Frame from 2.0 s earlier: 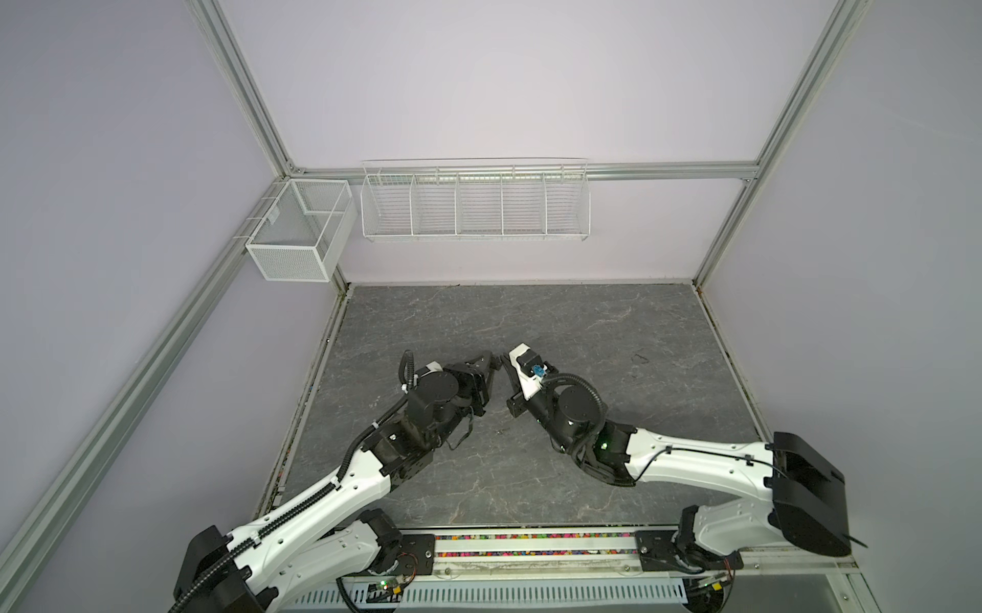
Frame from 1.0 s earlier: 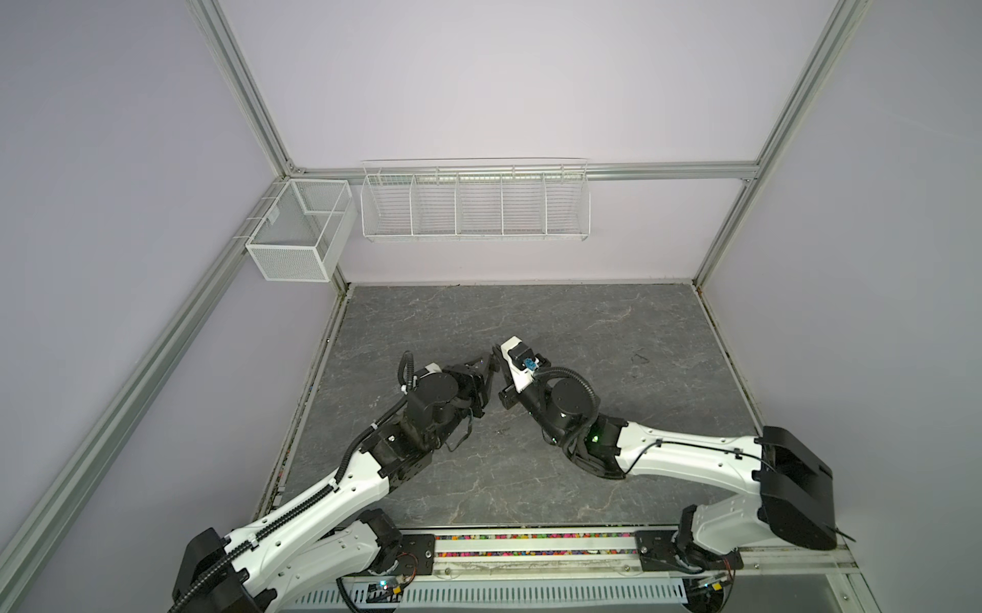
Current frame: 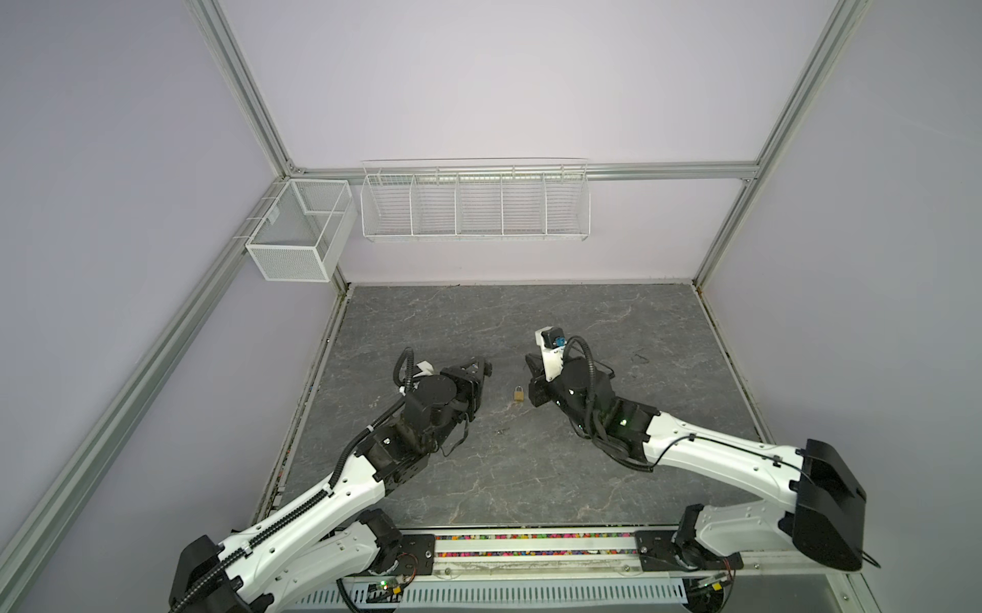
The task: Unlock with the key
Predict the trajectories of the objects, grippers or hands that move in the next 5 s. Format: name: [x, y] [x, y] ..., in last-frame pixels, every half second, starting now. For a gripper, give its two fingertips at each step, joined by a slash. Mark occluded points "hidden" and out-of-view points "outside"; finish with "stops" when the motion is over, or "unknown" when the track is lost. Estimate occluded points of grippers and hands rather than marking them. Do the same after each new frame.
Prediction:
black padlock: [488, 366] [500, 385] [523, 394] [522, 392] [522, 390] [517, 380] [509, 375] [506, 375] [503, 376] [500, 376] [493, 365]
small silver key: hidden hidden [535, 384] [531, 386] [529, 381] [523, 379] [516, 380] [511, 383] [508, 386] [506, 387] [520, 371]
robot's left gripper: [482, 370]/[482, 360] [500, 401]/[507, 394] [520, 401]/[528, 396] [517, 398]/[526, 393] [519, 395]/[528, 390] [512, 384]/[519, 378] [505, 378]/[511, 372] [501, 376]/[507, 369] [499, 377]/[506, 371] [496, 378]/[503, 371] [486, 366]/[489, 357]
robot's right gripper: [525, 359]/[526, 358] [545, 382]/[546, 382] [537, 375]/[537, 375] [536, 381]/[537, 381] [531, 375]/[532, 375] [526, 380]/[527, 380] [519, 384]/[519, 383] [514, 388]/[515, 388] [510, 391]/[511, 391] [507, 393]/[508, 393] [529, 375]/[530, 375]

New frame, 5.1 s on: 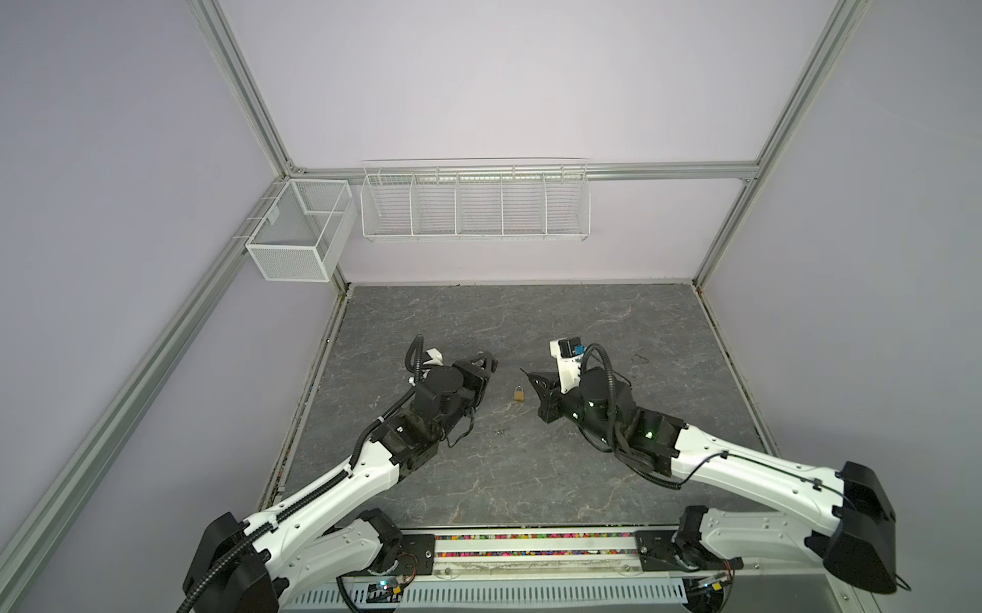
small silver key: [522, 369] [514, 369] [505, 366] [503, 367] [502, 367] [499, 367] [493, 362] hidden hidden hidden [503, 359]
robot's right gripper: [530, 376]/[530, 375] [519, 374]/[520, 373] [509, 371]/[510, 370] [508, 371]/[509, 371] [505, 372]/[506, 371] [503, 370]/[503, 370] [497, 367]/[498, 367] [495, 364]/[496, 363] [498, 362]/[499, 361] [499, 363]/[500, 362] [505, 359]/[506, 359]

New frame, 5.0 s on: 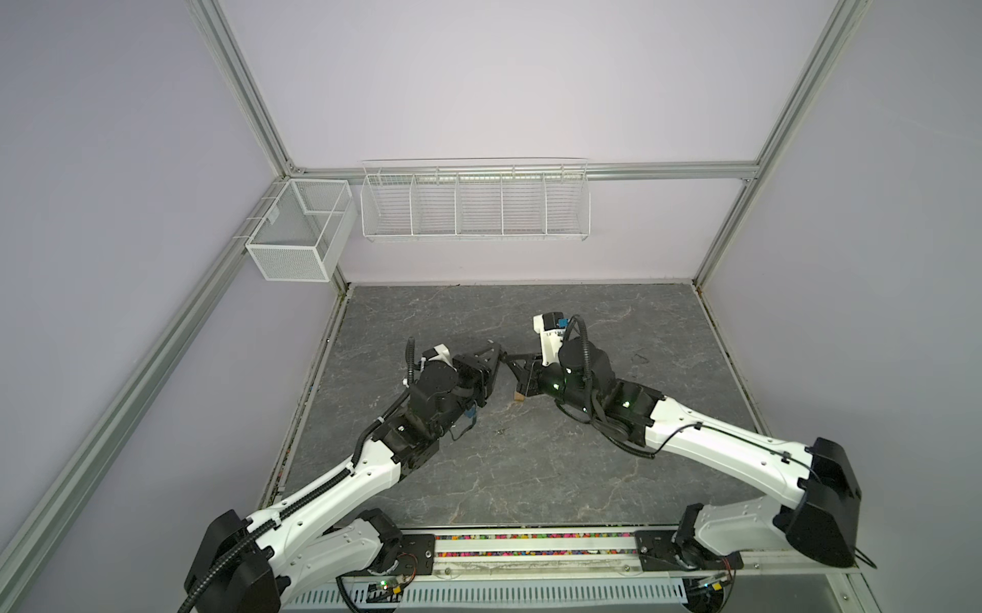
black padlock: [499, 352] [500, 354] [517, 380] [538, 401] [544, 404] [546, 404] [545, 403] [535, 400] [529, 395] stops
robot's left gripper: [499, 357]/[499, 348] [499, 357]/[503, 349] [513, 382]/[522, 381] [536, 397]/[547, 403] [538, 399]/[548, 405] [538, 403]/[548, 410] [536, 400]/[546, 407] [525, 396]/[535, 401] stops
robot's right gripper: [505, 359]/[506, 359] [511, 359]/[525, 357] [545, 378]/[583, 367] [540, 387]/[579, 377] [544, 381]/[584, 369] [553, 383]/[592, 369] [557, 390]/[595, 375] [551, 389]/[587, 375] [540, 393]/[575, 378] [540, 388]/[574, 373] [538, 380]/[572, 366]

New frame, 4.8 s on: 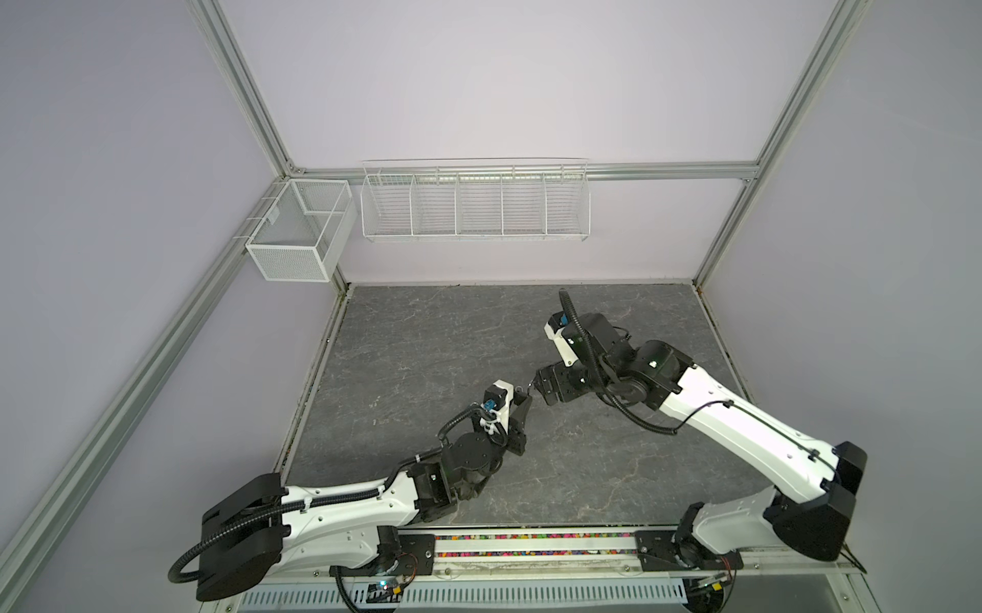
black padlock: [528, 392] [530, 394] [533, 395] [530, 392] [506, 355] [493, 383] [493, 385] [493, 386] [493, 386] hidden hidden
robot's left gripper: [518, 393]/[529, 398] [520, 393]/[531, 399] [522, 395]/[533, 400] [520, 393]/[532, 398] [488, 355]/[498, 355] [494, 371]/[504, 370] [487, 385]/[497, 383] [469, 372]/[488, 365] [437, 381]/[455, 371] [426, 391]/[443, 381] [416, 398]/[432, 386]
robot's right gripper: [536, 382]/[570, 368] [536, 370]/[570, 356] [535, 378]/[568, 362] [544, 378]/[577, 362] [566, 388]/[600, 380] [563, 393]/[596, 389] [562, 393]/[595, 389] [517, 421]/[552, 411] [502, 421]/[530, 422] [494, 429]/[510, 418] [497, 436]/[504, 428]

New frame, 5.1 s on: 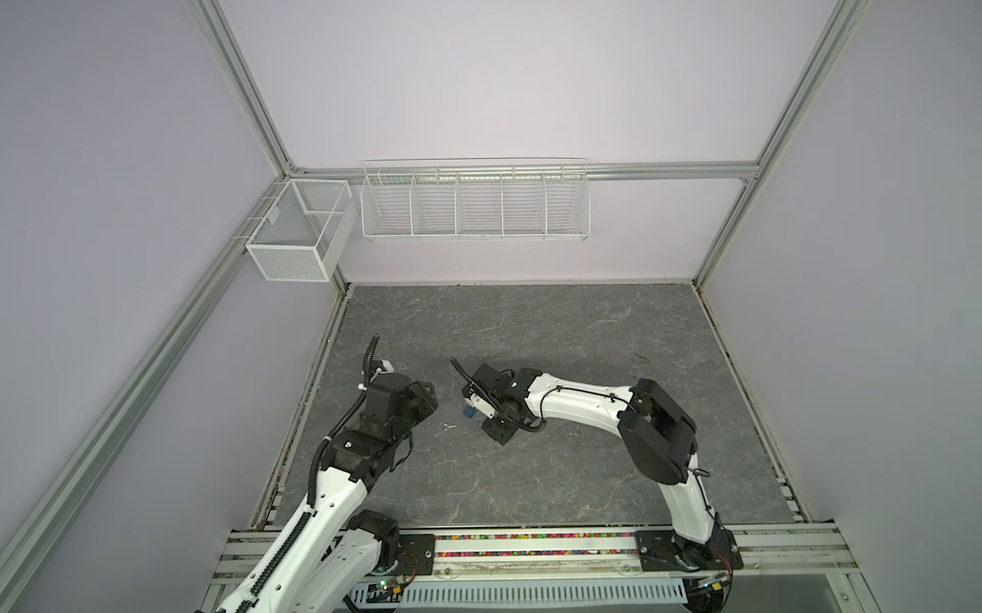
robot's left gripper: [415, 399]/[431, 386] [414, 399]/[430, 386] [415, 399]/[430, 386] [415, 398]/[431, 385] [428, 398]/[441, 384] [474, 390]/[481, 373] [493, 362]/[488, 338] [489, 352]/[476, 328] [479, 351]/[469, 336] [472, 343]/[470, 340] [472, 345]/[472, 344]
robot's right gripper: [496, 433]/[502, 426] [496, 432]/[501, 426] [497, 434]/[502, 427] [498, 429]/[500, 428] [506, 421]/[507, 421] [523, 376]/[524, 375] [507, 347]/[508, 347] [480, 346]/[481, 346] stops

